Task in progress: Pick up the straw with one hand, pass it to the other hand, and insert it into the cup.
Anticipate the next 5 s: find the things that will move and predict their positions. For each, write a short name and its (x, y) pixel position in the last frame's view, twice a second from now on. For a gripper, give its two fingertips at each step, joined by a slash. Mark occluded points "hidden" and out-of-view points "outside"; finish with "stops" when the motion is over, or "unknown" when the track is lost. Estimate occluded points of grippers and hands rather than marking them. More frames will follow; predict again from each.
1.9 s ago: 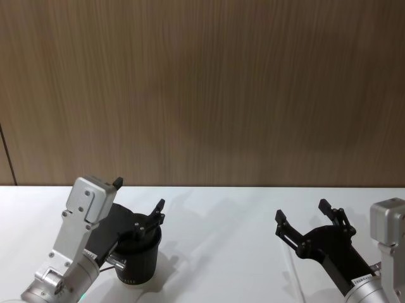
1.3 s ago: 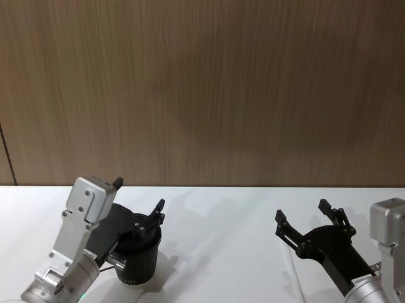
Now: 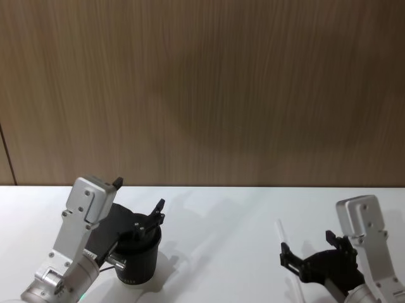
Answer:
white straw: (290, 261) (290, 261) (290, 261) (290, 261) (290, 261) (290, 261) (290, 260) (285, 260) (283, 245) (279, 217) (262, 178)
robot's right gripper: (285, 246)/(328, 234) (285, 264)/(327, 252) (289, 272)/(330, 261) (291, 276)/(331, 266) (291, 281)/(331, 270) (291, 282)/(327, 273) (297, 281)/(315, 276) (303, 282)/(304, 282) (301, 277)/(303, 277) (299, 246)/(301, 245) (287, 206)/(289, 206)

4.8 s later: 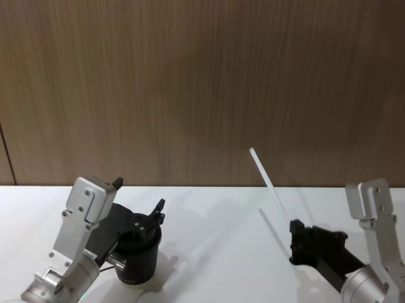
white straw: (274, 192) (244, 158) (213, 123) (185, 95) (171, 94) (165, 95) (162, 93) stops
robot's left gripper: (121, 179)/(161, 201) (121, 179)/(161, 201) (121, 179)/(161, 201) (121, 179)/(161, 201) (121, 179)/(161, 201) (121, 179)/(161, 201) (120, 169)/(160, 192) (117, 143)/(159, 166) (121, 129)/(161, 148) (128, 122)/(162, 137) (130, 112)/(158, 122)
robot's right gripper: (294, 223)/(295, 222) (271, 183)/(272, 182) (236, 153)/(237, 152) (213, 137)/(214, 136) (200, 136)/(202, 135) (195, 134)/(196, 134) (192, 133)/(193, 132) stops

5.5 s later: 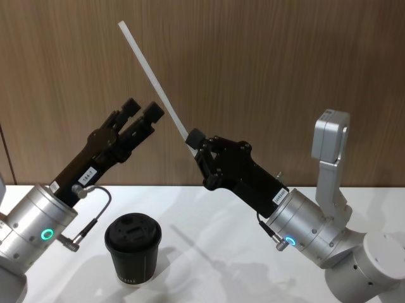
white straw: (161, 93) (161, 93) (161, 93) (161, 93) (161, 94) (158, 98) (148, 104) (142, 108) (135, 115) (129, 122) (117, 133)
robot's left gripper: (135, 99)/(157, 104) (141, 91)/(162, 93) (143, 82)/(164, 82) (150, 78)/(170, 76) (158, 75)/(170, 74) (157, 78)/(161, 78) (148, 85)/(149, 85) (142, 90)/(143, 90) (140, 91)/(141, 91) (140, 98)/(141, 99) (123, 117)/(124, 118)
robot's right gripper: (192, 133)/(193, 132) (192, 133)/(193, 132) (192, 133)/(193, 132) (192, 133)/(193, 132) (192, 133)/(193, 132) (192, 133)/(193, 132) (191, 133)/(193, 132) (182, 135)/(196, 125) (174, 141)/(204, 120) stops

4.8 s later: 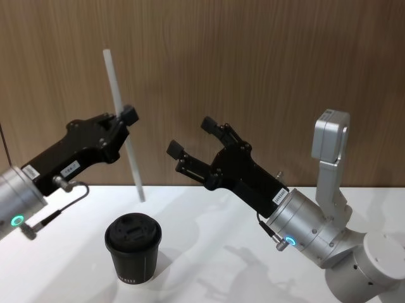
white straw: (125, 126) (106, 144) (101, 150) (106, 155) (110, 156) (117, 156) (122, 156) (125, 159) (127, 164) (128, 178) (129, 194)
robot's left gripper: (131, 109)/(133, 109) (112, 128)/(113, 128) (107, 134)/(109, 134) (112, 137)/(113, 138) (116, 137)/(117, 138) (122, 138)/(123, 138) (128, 139)/(129, 140) (131, 143)/(132, 144) (133, 148)/(135, 149) (135, 155)/(136, 156) (134, 160)/(140, 164)

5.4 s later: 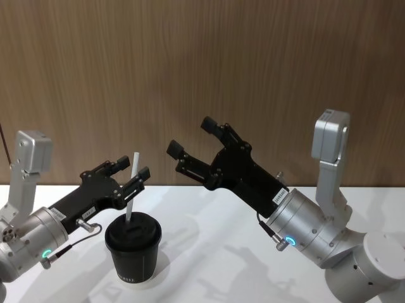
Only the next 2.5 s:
robot's left gripper: (128, 159)/(146, 169) (114, 155)/(147, 173) (112, 155)/(147, 176) (118, 164)/(153, 187) (125, 170)/(160, 193) (130, 175)/(165, 198)
robot's right gripper: (172, 143)/(206, 119) (172, 143)/(206, 119) (173, 143)/(206, 119) (190, 157)/(223, 128) (216, 183)/(246, 151) (224, 195)/(253, 163)

